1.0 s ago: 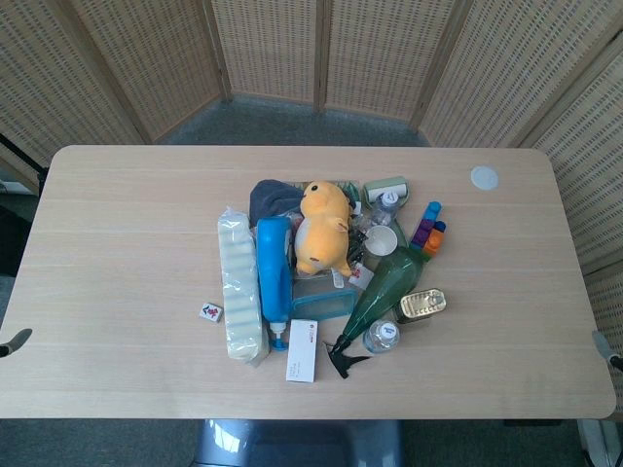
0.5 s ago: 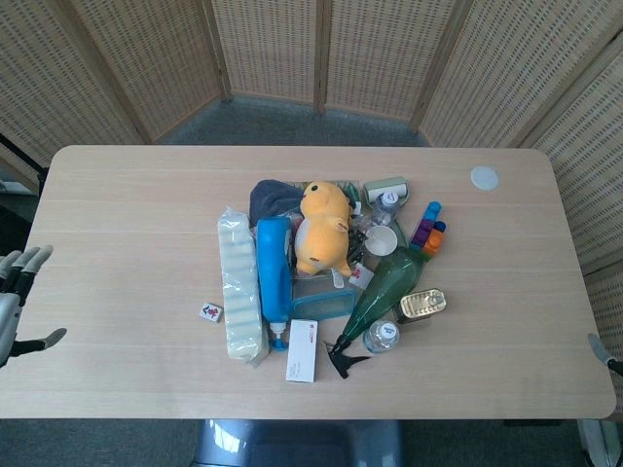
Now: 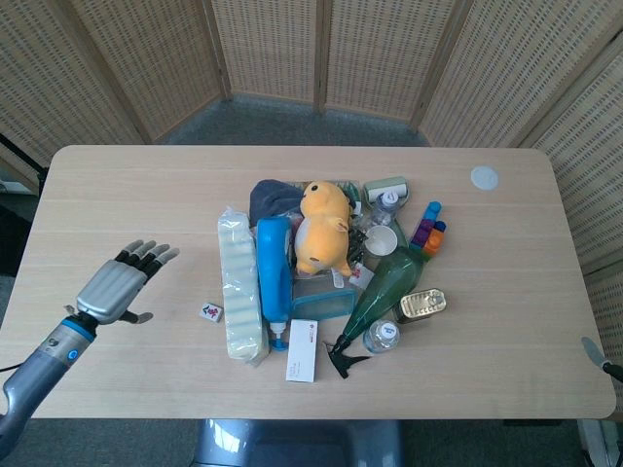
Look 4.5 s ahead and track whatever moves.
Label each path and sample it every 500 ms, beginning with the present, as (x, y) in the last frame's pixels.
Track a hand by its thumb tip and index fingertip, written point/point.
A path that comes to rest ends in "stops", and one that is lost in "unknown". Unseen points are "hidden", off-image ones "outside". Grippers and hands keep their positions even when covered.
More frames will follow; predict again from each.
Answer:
white mahjong tile: (211, 312) (211, 312) (211, 312) (211, 312) (211, 312) (211, 312) (211, 312) (208, 309) (203, 297) (192, 268)
left robot hand: (152, 315)/(178, 251) (182, 325)/(208, 274) (190, 331)/(209, 287) (204, 330)/(220, 288) (209, 329)/(222, 292) (211, 326)/(223, 295) (211, 324)/(222, 296) (208, 320)/(218, 296) (202, 308)/(211, 285) (190, 282)/(198, 257)

